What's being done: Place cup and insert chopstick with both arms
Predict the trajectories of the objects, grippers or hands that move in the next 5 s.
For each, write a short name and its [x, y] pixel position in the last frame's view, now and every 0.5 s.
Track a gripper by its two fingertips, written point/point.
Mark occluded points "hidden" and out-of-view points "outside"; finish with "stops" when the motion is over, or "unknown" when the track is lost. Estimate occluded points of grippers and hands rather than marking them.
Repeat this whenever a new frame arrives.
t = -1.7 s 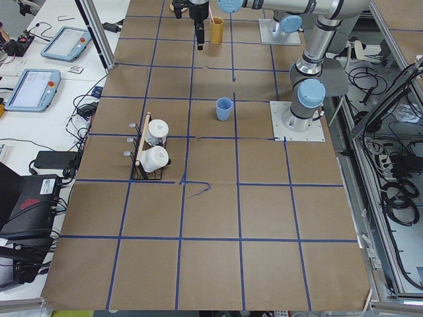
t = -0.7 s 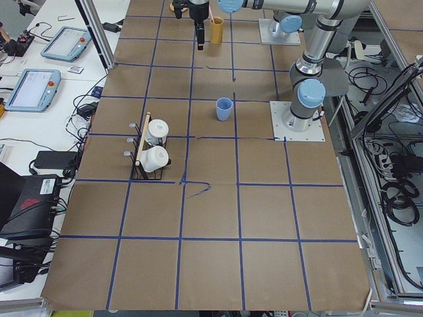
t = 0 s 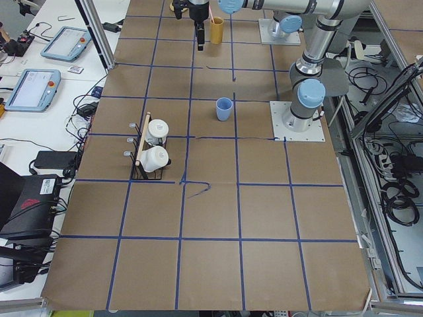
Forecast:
light blue cup: [224, 109] [224, 109] [224, 109] [224, 109] [224, 109] [224, 109] [224, 109] [224, 109] [223, 109] [222, 104] [218, 88]
robot's left gripper: [201, 51]/[198, 39] [201, 51]/[198, 39] [201, 51]/[198, 39] [198, 61]/[198, 48] [206, 93]/[205, 80] [215, 103]/[215, 90] [218, 104]/[218, 92] [223, 104]/[222, 92] [224, 103]/[224, 99] [222, 100]/[222, 100] [214, 86]/[214, 86]
robot's right gripper: outside outside outside outside outside [200, 0]/outside [206, 6]/outside [209, 9]/outside [207, 11]/[212, 2] [208, 10]/[210, 6] [207, 9]/[209, 7]

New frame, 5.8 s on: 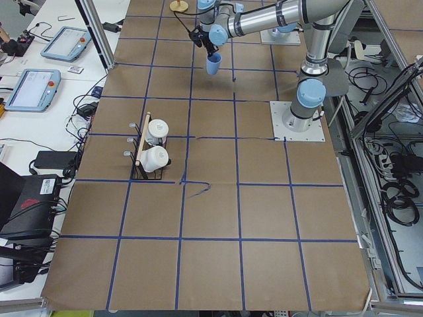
pink chopstick: hidden hidden hidden hidden hidden hidden [202, 6] [204, 18] [206, 31] [209, 35] [211, 40]
robot's left gripper: [211, 57]/[210, 57] [216, 53]/[215, 53] [217, 55]/[213, 52] [215, 49]/[205, 41] [204, 42]/[196, 31] [198, 48]/[199, 35] [192, 50]/[195, 36] stops
robot's right gripper: [206, 7]/[207, 7] [206, 7]/[206, 6] [205, 5]/[206, 5] [202, 1]/outside outside outside outside [195, 2]/[195, 2] [202, 16]/[202, 15] [204, 19]/[205, 18] [208, 24]/[208, 22]

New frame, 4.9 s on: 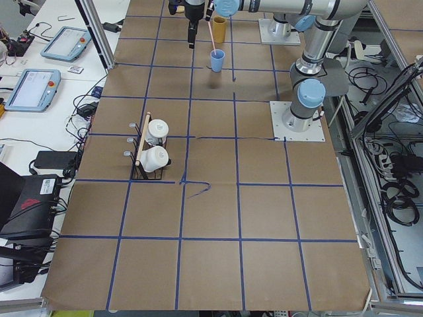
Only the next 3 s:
pink chopstick: [212, 38] [209, 49] [210, 51] stops
robot's right gripper: [207, 23]/[208, 21] [208, 28]/[210, 23] [207, 25]/[210, 15] [206, 16]/[208, 4] [209, 8]/outside outside outside

